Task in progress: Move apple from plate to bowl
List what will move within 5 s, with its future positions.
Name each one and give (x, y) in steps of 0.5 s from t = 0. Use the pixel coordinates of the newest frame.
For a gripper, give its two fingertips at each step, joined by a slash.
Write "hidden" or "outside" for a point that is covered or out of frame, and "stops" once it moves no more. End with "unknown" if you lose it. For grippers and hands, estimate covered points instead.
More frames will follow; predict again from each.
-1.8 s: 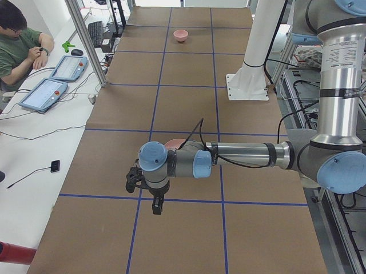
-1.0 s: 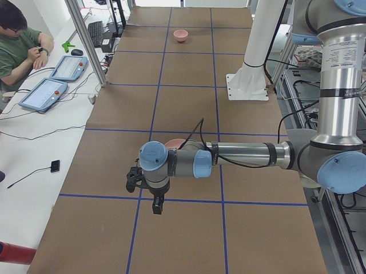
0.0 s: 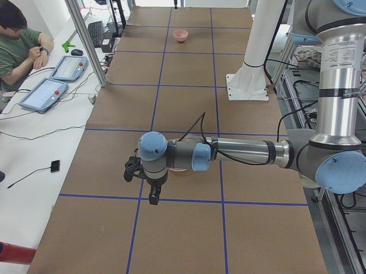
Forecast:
small pink bowl: (181, 35) (181, 35) (181, 35) (181, 35) (181, 35) (179, 35) (176, 35) (172, 39) (167, 44) (166, 47) (166, 50)
robot's left gripper: (156, 201)/(161, 180) (152, 198)/(158, 178) (151, 196)/(154, 175) (149, 191)/(152, 171) (149, 190)/(152, 170) (148, 187)/(151, 167) (145, 176)/(149, 158) (148, 164)/(151, 147) (156, 158)/(158, 143) (162, 157)/(164, 142) (165, 160)/(167, 145)
robot's right gripper: (176, 9)/(176, 4) (177, 19)/(175, 15) (176, 24)/(174, 21) (179, 29)/(177, 27) (183, 35)/(180, 32) (182, 35)/(181, 34) (177, 34)/(177, 34) (168, 34)/(169, 34) (168, 41)/(168, 41) (169, 50)/(170, 49) (169, 51)/(170, 51)

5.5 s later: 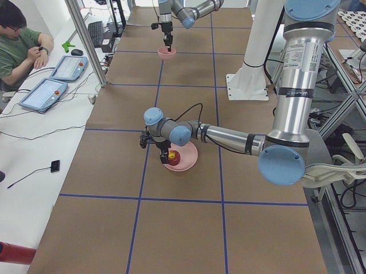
red apple: (173, 158) (173, 158) (174, 154) (176, 142) (179, 130) (179, 122) (177, 118) (175, 115) (172, 108) (166, 87) (163, 74)
small pink bowl: (166, 53) (167, 55) (168, 58) (168, 63) (168, 69) (167, 74) (166, 77) hidden hidden (164, 82) (164, 82)
robot's left gripper: (167, 163)/(169, 148) (169, 164)/(171, 150) (172, 163)/(174, 150) (177, 156)/(178, 144) (179, 136)/(180, 125) (177, 128)/(178, 117) (176, 125)/(176, 114) (175, 123)/(175, 112) (172, 116)/(172, 105) (165, 92)/(164, 82) (163, 78)/(161, 69)
robot's right gripper: (170, 52)/(170, 52) (171, 55)/(171, 54) (171, 55)/(171, 55) (172, 56)/(172, 56) (172, 64)/(173, 64) (169, 72)/(169, 72) (166, 75)/(167, 75) (166, 77)/(166, 77) (165, 77)/(167, 75) (164, 66)/(166, 62) (162, 49)/(161, 43)

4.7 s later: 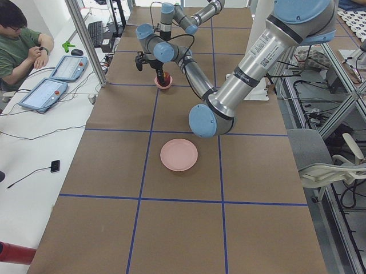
red apple: (164, 78) (163, 72) (163, 69) (163, 73) (164, 77) (164, 79) hidden hidden hidden hidden hidden
robot's left gripper: (164, 85)/(163, 76) (162, 74)/(161, 66) (163, 74)/(161, 66) (164, 78)/(162, 70) (164, 82)/(163, 74) (165, 83)/(163, 74) (161, 81)/(159, 71) (152, 92)/(154, 81) (140, 125)/(146, 113) (138, 175)/(145, 158) (145, 202)/(150, 182)
robot's right gripper: (164, 60)/(165, 55) (161, 42)/(161, 37) (163, 31)/(163, 26) (163, 27)/(164, 22) (162, 23)/(164, 19) (162, 21)/(164, 16) (161, 16)/(164, 12) (165, 7)/(168, 3) (174, 1)/outside outside outside

